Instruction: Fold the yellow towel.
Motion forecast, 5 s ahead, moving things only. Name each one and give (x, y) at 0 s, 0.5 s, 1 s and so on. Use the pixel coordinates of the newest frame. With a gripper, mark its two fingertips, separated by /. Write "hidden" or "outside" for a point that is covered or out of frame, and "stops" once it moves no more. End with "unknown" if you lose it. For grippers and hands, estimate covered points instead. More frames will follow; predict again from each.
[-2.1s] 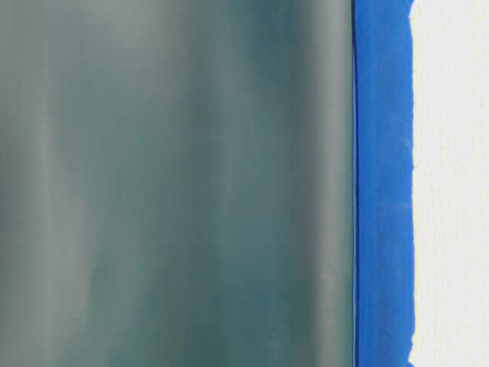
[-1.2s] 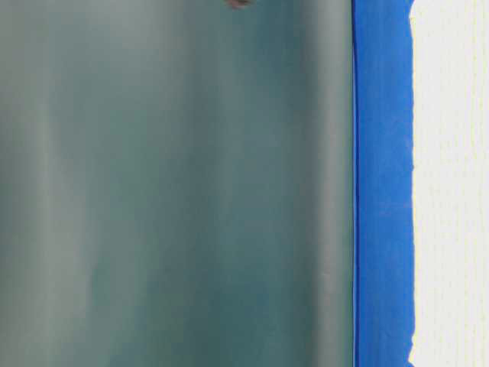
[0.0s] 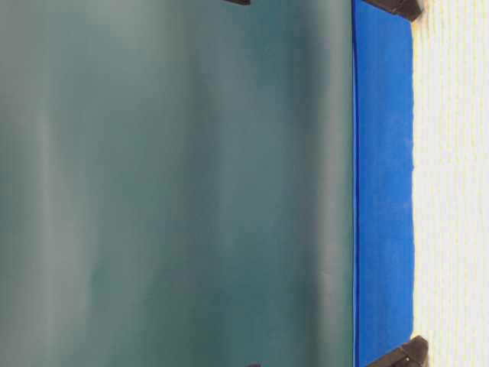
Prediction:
yellow checked towel: (452, 183) (451, 185) (438, 185) (433, 183) (448, 187) (475, 184) (482, 164) stops
right gripper: (420, 14)/(416, 19) (421, 18)/(417, 21) (389, 19)/(384, 23) (377, 14)/(372, 19) (387, 4)/(381, 7) outside outside outside outside outside outside
left gripper: (426, 343)/(421, 338) (421, 342)/(416, 337) (392, 343)/(386, 339) (390, 349)/(383, 343) outside outside outside outside outside outside outside

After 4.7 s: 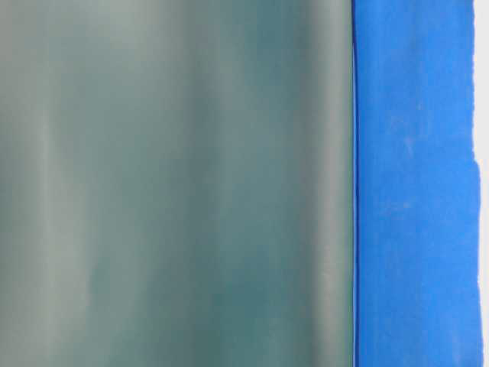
yellow checked towel: (482, 162) (477, 166) (468, 170) (443, 178) (418, 187) (409, 138) (393, 69) (393, 60) (418, 104) (437, 140) (441, 155)
right gripper: outside outside outside outside (298, 92)/(293, 96) (287, 110)/(283, 114) (277, 126)/(272, 130) (280, 128)/(275, 132) (295, 148)/(291, 152) (309, 170)/(304, 174) (319, 183)/(314, 187)
left gripper: outside outside outside outside (335, 239)/(324, 230) (348, 130)/(335, 120) (342, 18)/(330, 10) (359, 0)/(345, 0) (420, 45)/(406, 39) (457, 119)/(443, 109) (479, 170)/(465, 161)

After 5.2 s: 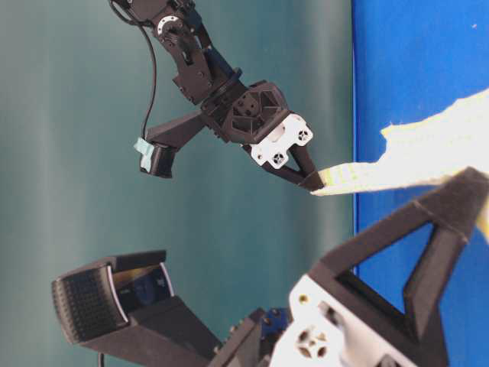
yellow checked towel: (439, 157) (428, 172) (439, 186) (439, 186) (439, 186) (439, 186) (439, 186) (439, 186) (437, 188) (433, 189) (427, 190)
right gripper: (322, 186)/(317, 190) (329, 187)/(324, 193) (303, 190)/(297, 196) (273, 153)/(267, 158) (285, 104)/(279, 110) (318, 116)/(312, 121) (351, 128)/(345, 133) (389, 140)/(384, 144) (396, 149)/(392, 153) (388, 151)/(384, 155) (375, 151)/(370, 155)
left gripper: (487, 178)/(474, 170) (487, 220)/(487, 211) (485, 241)/(467, 229) (375, 292)/(361, 278) (307, 311)/(298, 303) (329, 273)/(322, 267) (351, 234)/(345, 230) (383, 221)/(378, 218) (392, 219)/(387, 215) (386, 220)/(381, 217) (374, 223)/(370, 220)

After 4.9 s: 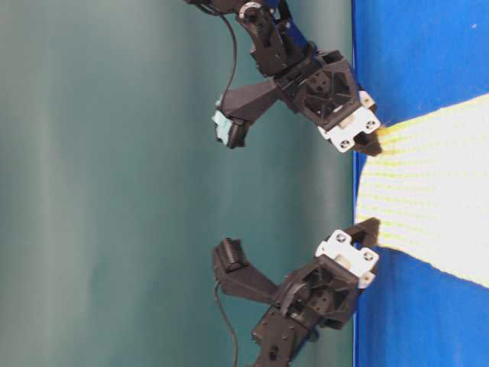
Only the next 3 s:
yellow checked towel: (429, 190) (419, 190) (415, 191) (434, 188) (458, 183) (461, 190) (465, 197)
right gripper: (380, 151)/(376, 155) (355, 151)/(349, 156) (358, 141)/(352, 146) (400, 128)/(393, 135) (449, 115)/(441, 124) (469, 116)/(463, 122) (487, 116)/(485, 121)
left gripper: (379, 222)/(374, 219) (357, 228)/(352, 224) (366, 242)/(360, 238) (420, 255)/(412, 249) (484, 268)/(473, 260) (486, 279)/(477, 266) (487, 291)/(481, 273)

